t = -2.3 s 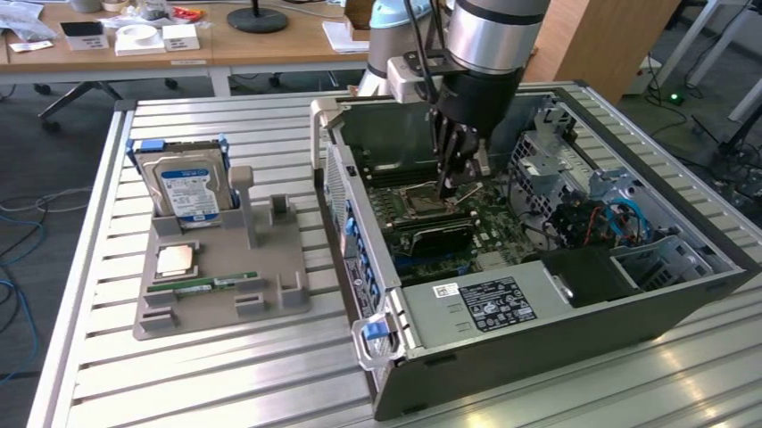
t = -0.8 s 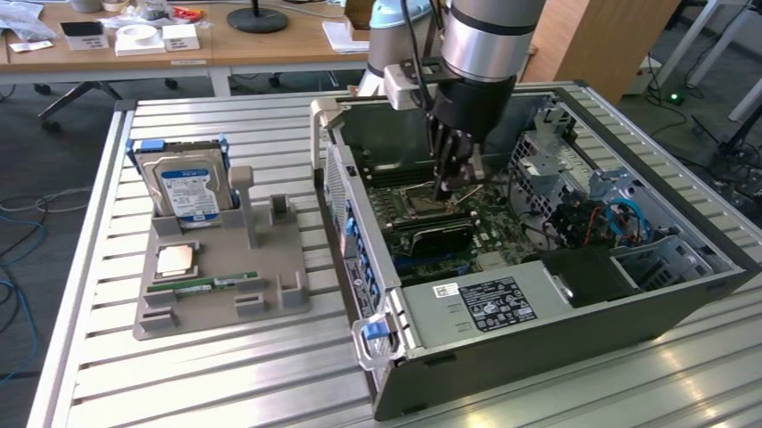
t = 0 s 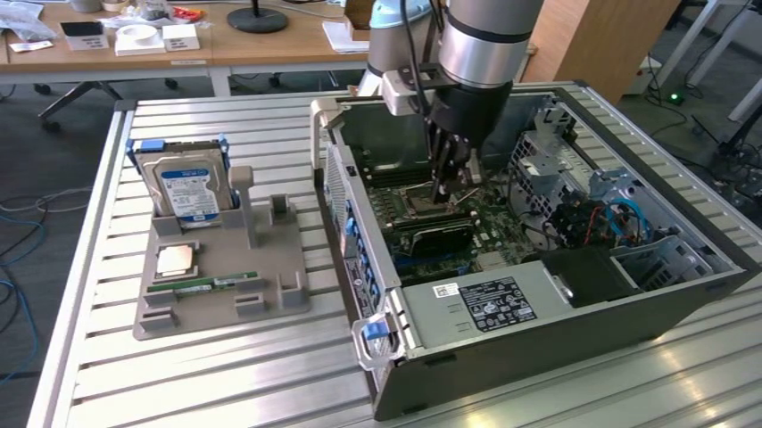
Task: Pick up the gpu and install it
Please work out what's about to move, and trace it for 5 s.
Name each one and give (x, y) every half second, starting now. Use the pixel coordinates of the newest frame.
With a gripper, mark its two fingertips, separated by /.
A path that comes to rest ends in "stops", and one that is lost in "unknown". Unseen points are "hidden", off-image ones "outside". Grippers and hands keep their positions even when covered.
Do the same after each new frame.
gripper: (438, 197)/(438, 198) (436, 202)/(437, 203) (435, 207)/(435, 207) (434, 211)/(434, 211) (433, 212)/(434, 212) (433, 212)/(433, 213) (431, 216)/(431, 216) stops

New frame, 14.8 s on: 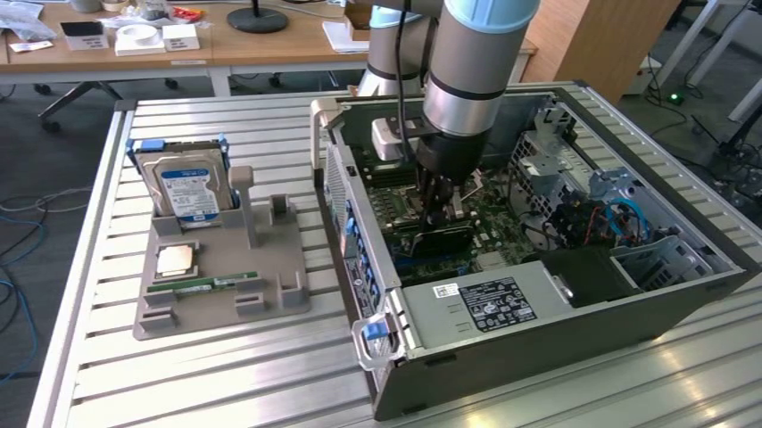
gripper: (426, 227)/(426, 227) (426, 226)/(426, 226) (427, 223)/(427, 223) (428, 220)/(428, 220) (429, 217)/(429, 217) (430, 212)/(431, 213) (431, 211)/(431, 211) (432, 210)/(432, 211) (435, 208)/(435, 208) (437, 204)/(437, 205) (439, 201)/(439, 201)

